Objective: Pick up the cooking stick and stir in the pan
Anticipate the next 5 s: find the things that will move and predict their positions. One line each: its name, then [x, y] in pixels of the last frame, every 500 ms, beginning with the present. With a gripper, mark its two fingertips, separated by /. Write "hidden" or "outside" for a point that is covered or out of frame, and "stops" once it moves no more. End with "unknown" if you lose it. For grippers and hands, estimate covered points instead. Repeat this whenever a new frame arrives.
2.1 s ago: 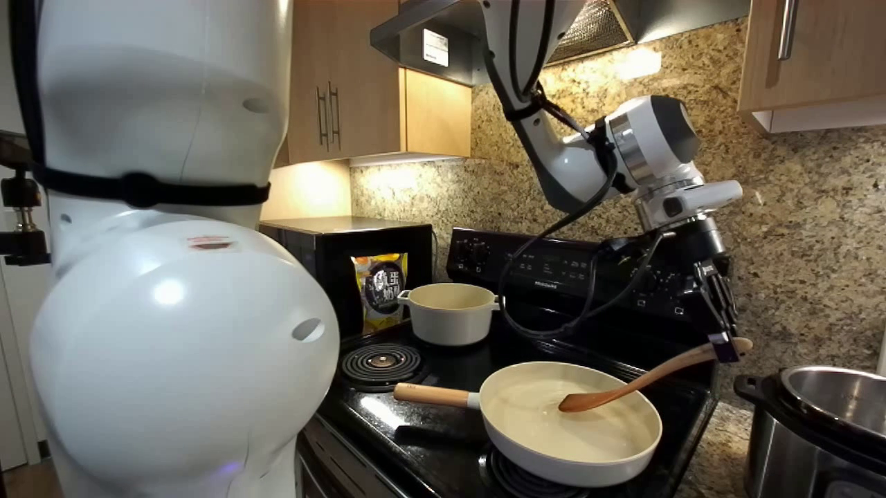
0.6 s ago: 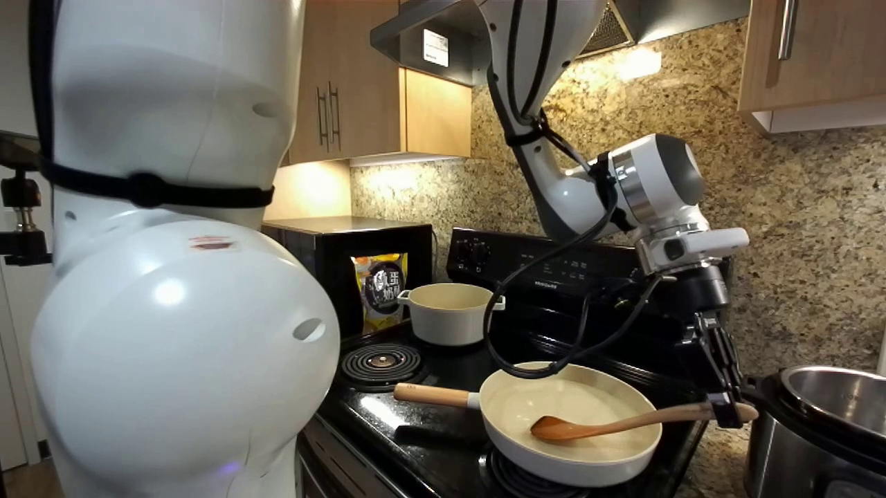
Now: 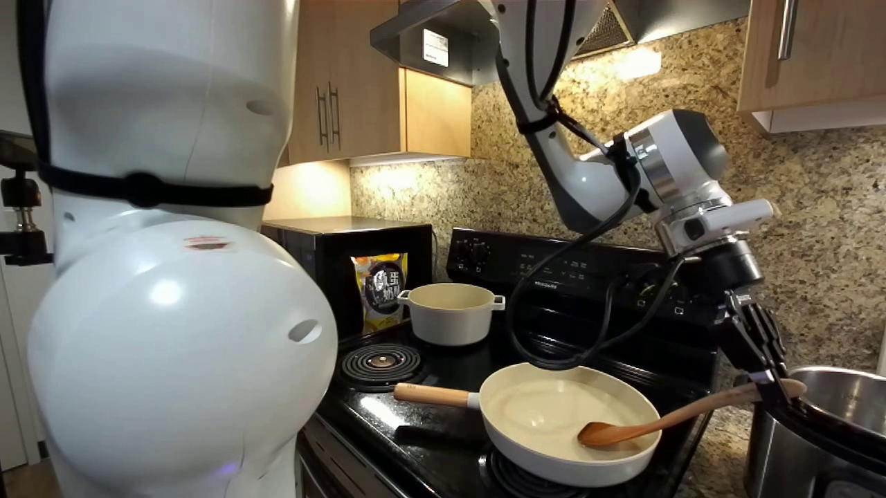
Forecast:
wooden spatula: [688, 412] [666, 384] [644, 394] [621, 406] [616, 407] [626, 397] [630, 388] [607, 388] [627, 402] [664, 407] [673, 388]
gripper: [783, 405]/[791, 400] [745, 361]/[752, 356] [701, 360]/[707, 356] [696, 397]/[702, 394] [722, 425]/[729, 422] [741, 413]/[750, 409] [706, 373]/[713, 370] [678, 378]/[684, 375] [713, 408]/[721, 405] [753, 413]/[762, 410] [772, 379]/[780, 375]

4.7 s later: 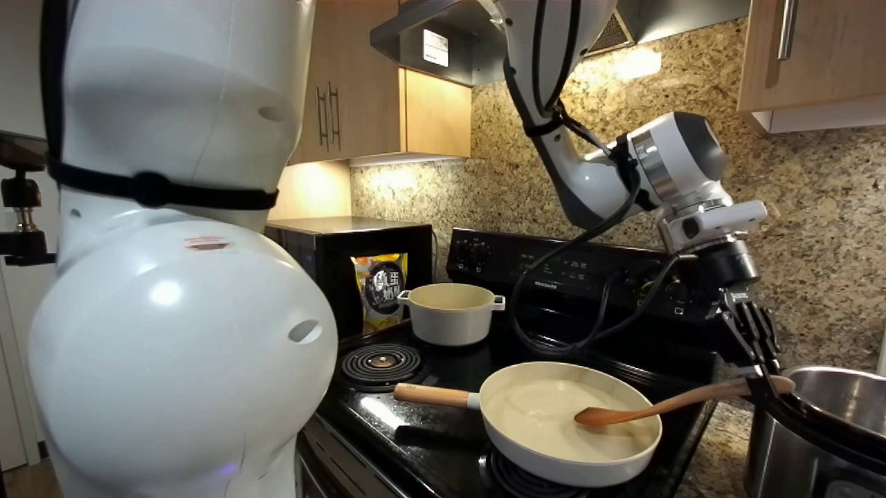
wooden spatula: [681, 401] [665, 378] [629, 386] [603, 408] [595, 432] [646, 438] [655, 422] [656, 395] [630, 395] [613, 404] [598, 414]
gripper: [771, 401]/[780, 397] [749, 368]/[756, 364] [707, 377]/[713, 373] [679, 407]/[686, 403] [682, 456]/[690, 452] [742, 461]/[752, 455] [748, 439]/[758, 434] [739, 397]/[749, 392] [708, 394]/[715, 390] [690, 406]/[697, 402] [679, 431]/[687, 427]

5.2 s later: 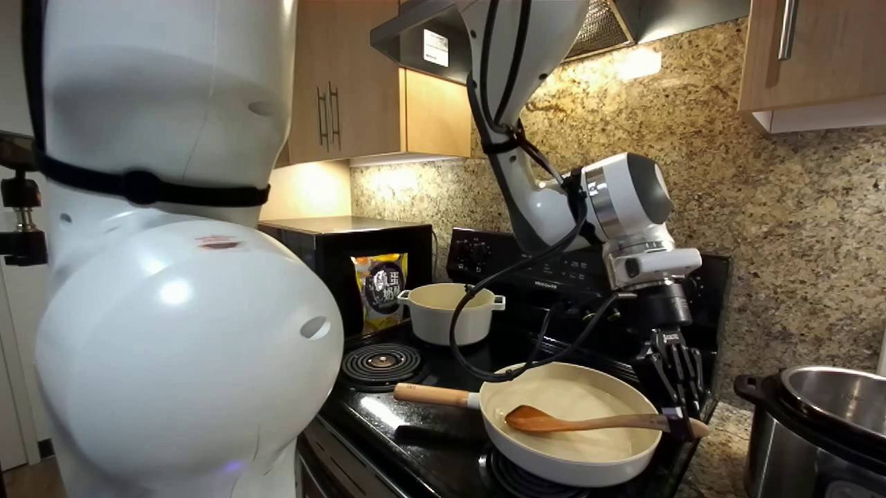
wooden spatula: [604, 422] [653, 430] [681, 408] [647, 388] [620, 392] [618, 411] [616, 430] [662, 441] [660, 412] [629, 382] [616, 400]
gripper: [687, 440]/[696, 436] [745, 450]/[756, 446] [769, 418]/[781, 413] [723, 378]/[733, 375] [674, 383]/[682, 381] [657, 412]/[665, 410] [701, 456]/[711, 454] [758, 470]/[770, 467] [746, 427]/[758, 423] [698, 378]/[708, 375] [686, 411]/[695, 407]

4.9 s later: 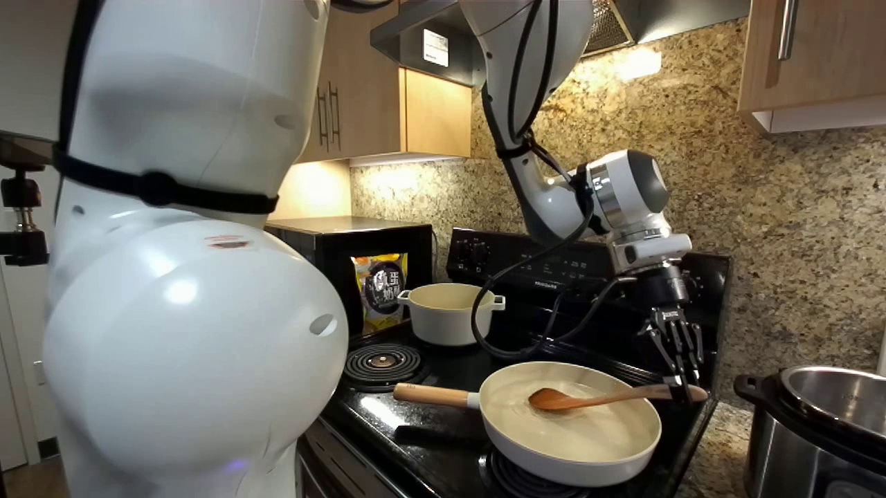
wooden spatula: [615, 397] [624, 420] [638, 410] [652, 397] [618, 379] [587, 388] [588, 418] [592, 432] stops
gripper: [688, 404]/[697, 401] [708, 441]/[717, 438] [755, 457]/[764, 453] [742, 406]/[752, 402] [686, 367]/[694, 365] [655, 371]/[663, 369] [667, 443]/[674, 439] [682, 468]/[690, 464] [669, 480]/[677, 473] [678, 488]/[694, 471] [683, 468]/[695, 437]

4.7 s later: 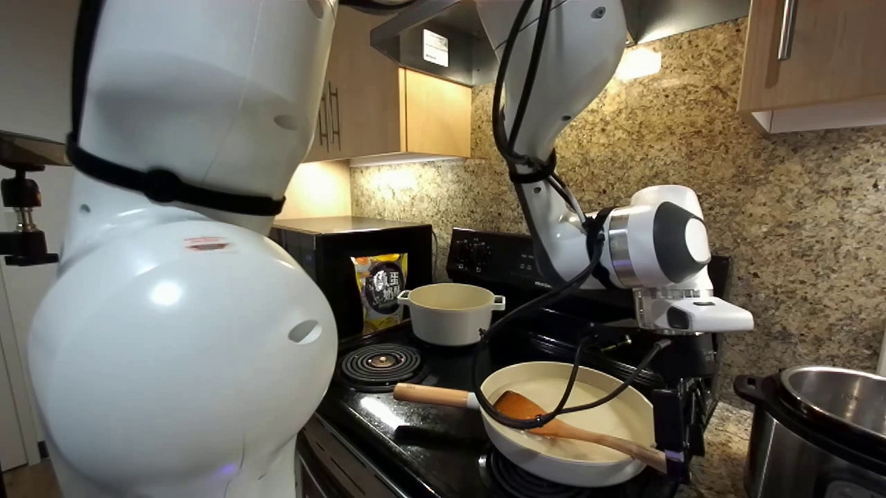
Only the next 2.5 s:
gripper: [681, 481]/[697, 457] [679, 460]/[689, 426] [655, 431]/[667, 392] [643, 425]/[645, 384] [634, 393]/[610, 359] [609, 357]/[562, 333]

